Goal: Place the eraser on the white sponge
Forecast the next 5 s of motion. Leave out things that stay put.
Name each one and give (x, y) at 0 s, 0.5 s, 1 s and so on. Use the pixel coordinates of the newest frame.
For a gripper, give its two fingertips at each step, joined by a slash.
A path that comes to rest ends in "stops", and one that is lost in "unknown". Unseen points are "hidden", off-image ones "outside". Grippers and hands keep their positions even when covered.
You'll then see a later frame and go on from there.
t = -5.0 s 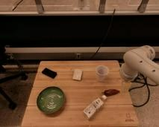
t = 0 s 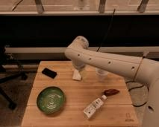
robot's right gripper: (84, 79)/(75, 65) (80, 78)/(71, 65) (77, 77)/(68, 64) (75, 76)/(66, 64) (73, 76)/(65, 63) (72, 76)/(63, 63) (70, 75)/(61, 63) (67, 75)/(59, 63) (65, 75)/(57, 63) (64, 75)/(55, 64) (62, 75)/(53, 64)

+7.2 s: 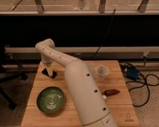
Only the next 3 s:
black eraser: (49, 73) (49, 73) (50, 73) (51, 73) (53, 72) (54, 71) (55, 71)
robot's right gripper: (51, 76)/(46, 66) (50, 78)/(46, 68) (50, 79)/(48, 69) (51, 80)/(49, 71) (52, 76)/(52, 74) (55, 73)/(55, 72) (57, 72)/(57, 71)

